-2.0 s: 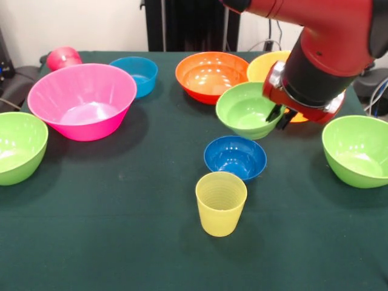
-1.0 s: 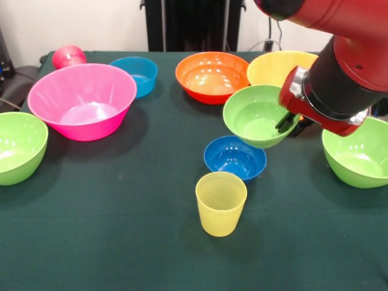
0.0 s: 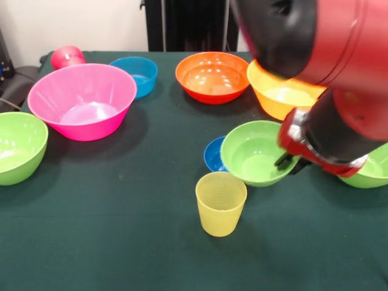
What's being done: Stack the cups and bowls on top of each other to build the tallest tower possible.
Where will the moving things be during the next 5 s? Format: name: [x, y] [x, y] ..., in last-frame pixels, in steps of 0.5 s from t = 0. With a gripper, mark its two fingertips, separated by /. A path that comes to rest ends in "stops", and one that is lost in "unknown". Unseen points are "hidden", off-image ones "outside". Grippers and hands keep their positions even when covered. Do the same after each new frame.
small green bowl: [260, 153] [243, 165] [249, 171] [256, 177] [257, 181] [254, 181] [244, 182] [237, 180] [238, 175] [233, 174] [225, 174]
yellow cup: [221, 203] [226, 202] [235, 202] [237, 205] [238, 206] [235, 206] [230, 206] [227, 205] [228, 204] [224, 203] [217, 203]
red robot gripper: [276, 166]/[290, 173] [260, 180]/[272, 188] [264, 187]/[277, 195] [271, 191]/[285, 199] [271, 196]/[286, 203] [266, 198]/[279, 206] [256, 198]/[270, 206] [249, 196]/[263, 205] [250, 190]/[263, 199] [244, 187]/[257, 197] [236, 186]/[248, 197]

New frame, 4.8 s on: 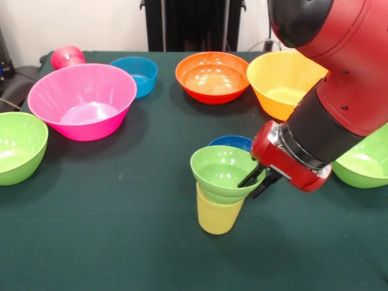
small green bowl: [228, 174] [222, 174] [223, 175] [218, 178] [208, 168] [190, 144] [185, 142] [190, 153] [196, 162] [193, 164] [188, 159]
yellow cup: [219, 203] [214, 202] [216, 202] [214, 203] [205, 196] [189, 184] [185, 183] [190, 187] [193, 190] [192, 191] [187, 188]
red robot gripper: [239, 187]/[252, 197] [233, 186]/[245, 197] [235, 187]/[247, 197] [232, 190]/[245, 200] [222, 181]/[233, 191] [204, 155]/[214, 166] [201, 153]/[210, 164] [206, 165]/[217, 176] [212, 174]/[223, 184] [210, 175]/[221, 185] [204, 171]/[216, 181]

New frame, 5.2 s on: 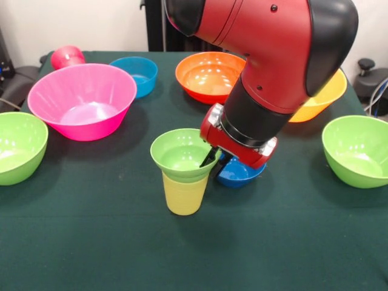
small green bowl: [186, 155] [186, 155] [186, 157] [186, 157] [185, 159] [183, 156] [181, 157] [186, 160] [186, 160] [194, 161] [205, 164]
yellow cup: [184, 184] [185, 185] [184, 185] [184, 186] [184, 186] [182, 185] [181, 185] [184, 186] [184, 186] [188, 187] [193, 187]
red robot gripper: [201, 167]/[213, 177] [202, 167]/[213, 178] [201, 168]/[213, 179] [201, 169]/[213, 179] [191, 167]/[220, 185] [186, 166]/[215, 184] [182, 167]/[212, 184] [186, 170]/[216, 186] [186, 171]/[216, 187] [190, 172]/[222, 188] [200, 175]/[232, 191]

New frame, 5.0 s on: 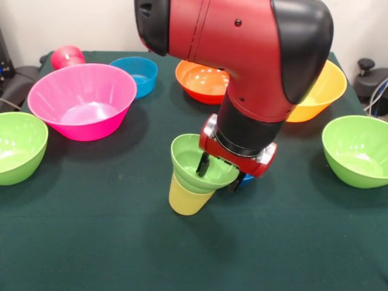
small green bowl: [205, 164] [187, 164] [182, 161] stops
yellow cup: [193, 187] [185, 188] stops
red robot gripper: [200, 175]/[232, 191] [190, 175]/[221, 191] [186, 172]/[217, 189] [187, 170]/[218, 188] [188, 170]/[218, 187] [194, 163]/[224, 181] [197, 154]/[229, 170] [199, 136]/[232, 152] [205, 96]/[238, 113] [200, 81]/[231, 97] [185, 70]/[211, 84]

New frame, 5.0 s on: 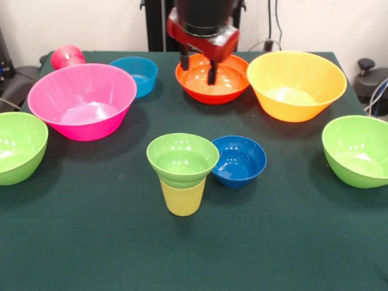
orange bowl: [213, 78] [213, 78] [213, 78] [213, 78] [213, 78] [213, 78] [209, 76] [201, 70] [197, 68] [205, 73] [210, 78]
red robot gripper: [185, 70]/[211, 84] [153, 55]/[172, 69] [142, 47]/[161, 61] [149, 48]/[168, 61] [153, 52]/[172, 64] [155, 56]/[175, 67] [154, 58]/[174, 69] [155, 63]/[175, 74] [154, 64]/[175, 74] [153, 61]/[173, 71] [158, 57]/[178, 67]

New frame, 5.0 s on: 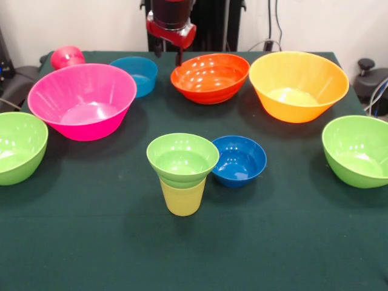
red robot gripper: [158, 57]/[178, 67] [158, 57]/[178, 67] [157, 58]/[177, 67] [154, 57]/[175, 66] [150, 58]/[170, 67] [146, 64]/[166, 73] [142, 70]/[164, 79] [142, 75]/[164, 83] [146, 78]/[166, 86] stops

